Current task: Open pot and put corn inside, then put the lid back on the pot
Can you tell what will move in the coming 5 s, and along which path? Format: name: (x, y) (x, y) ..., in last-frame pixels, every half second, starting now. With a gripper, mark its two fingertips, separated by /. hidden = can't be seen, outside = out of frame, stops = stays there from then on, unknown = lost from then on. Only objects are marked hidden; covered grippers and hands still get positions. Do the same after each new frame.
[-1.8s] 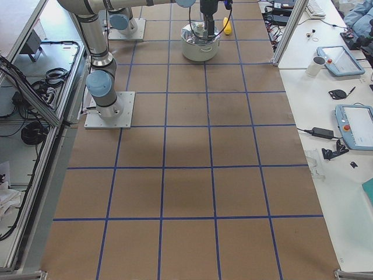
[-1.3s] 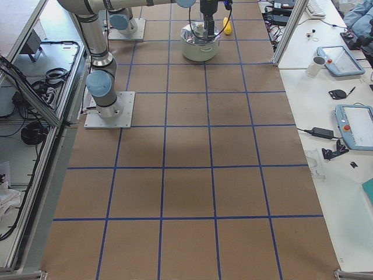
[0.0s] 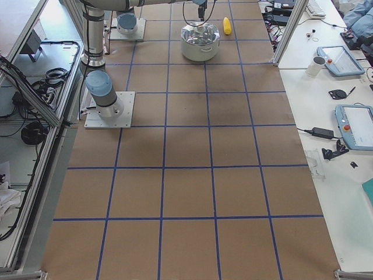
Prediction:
glass pot lid: (200, 33) (200, 33) (200, 33) (200, 33) (200, 33) (205, 39) (211, 45) (215, 50) (215, 51) stops
yellow corn cob: (227, 26) (227, 26) (227, 26) (227, 26) (227, 26) (228, 25) (228, 24) (227, 23) (222, 22) (217, 21) (212, 21)
robot's left gripper: outside outside (225, 2)/(214, 6) (229, 11)/(218, 15) (230, 17)/(219, 21) (230, 20)/(219, 24) (228, 23)/(220, 25) (227, 19)/(222, 21) (221, 3)/(215, 4) (216, 7)/(210, 8) (210, 21)/(205, 21)
robot's right gripper: (206, 9)/(203, 21) (203, 14)/(200, 25) (203, 19)/(200, 29) (203, 23)/(200, 31) (202, 25)/(201, 30) (205, 20)/(204, 26) (213, 26)/(213, 32) (218, 40)/(218, 45) (218, 43)/(219, 49) stops

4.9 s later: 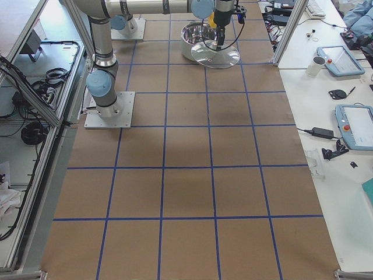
glass pot lid: (216, 54) (216, 54) (216, 54) (216, 54) (215, 53) (213, 45) (211, 37) (208, 30) (206, 26) (201, 24) (197, 23)
yellow corn cob: (213, 20) (209, 25) (205, 29) (202, 34) (202, 38) (200, 39) (199, 40) stops
robot's left gripper: (211, 18)/(206, 19) (206, 27)/(201, 27) (205, 31)/(200, 31) (204, 34)/(199, 33) (208, 33)/(198, 33) (205, 27)/(192, 27) (201, 13)/(188, 15) outside outside outside outside
robot's right gripper: (218, 43)/(219, 50) (218, 43)/(219, 49) (218, 43)/(219, 49) (218, 43)/(219, 49) (218, 42)/(219, 49) (218, 40)/(218, 47) (215, 28)/(215, 35) (210, 19)/(210, 25) (205, 14)/(205, 20) (201, 13)/(201, 19) (198, 18)/(197, 24)

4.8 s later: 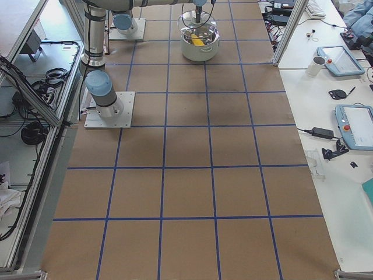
glass pot lid: (197, 22) (198, 24) (198, 26) (199, 28) (199, 30) (200, 30) stops
robot's right gripper: (199, 16)/(198, 22) (198, 19)/(198, 25) (200, 20)/(199, 25) (200, 21)/(200, 26) (200, 21)/(200, 27) (200, 21)/(200, 27) (200, 22)/(200, 28) (201, 23)/(200, 28) (200, 23)/(200, 28) (201, 23)/(200, 29) (203, 21)/(202, 29)

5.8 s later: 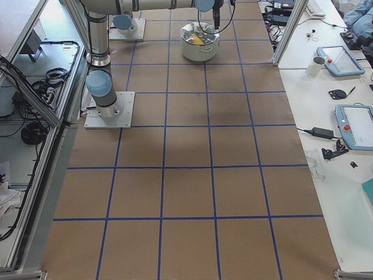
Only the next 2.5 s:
robot's right gripper: (216, 16)/(217, 29) (214, 28)/(218, 42) (209, 35)/(213, 47) (207, 30)/(210, 41) (207, 27)/(210, 38) (207, 27)/(210, 38)

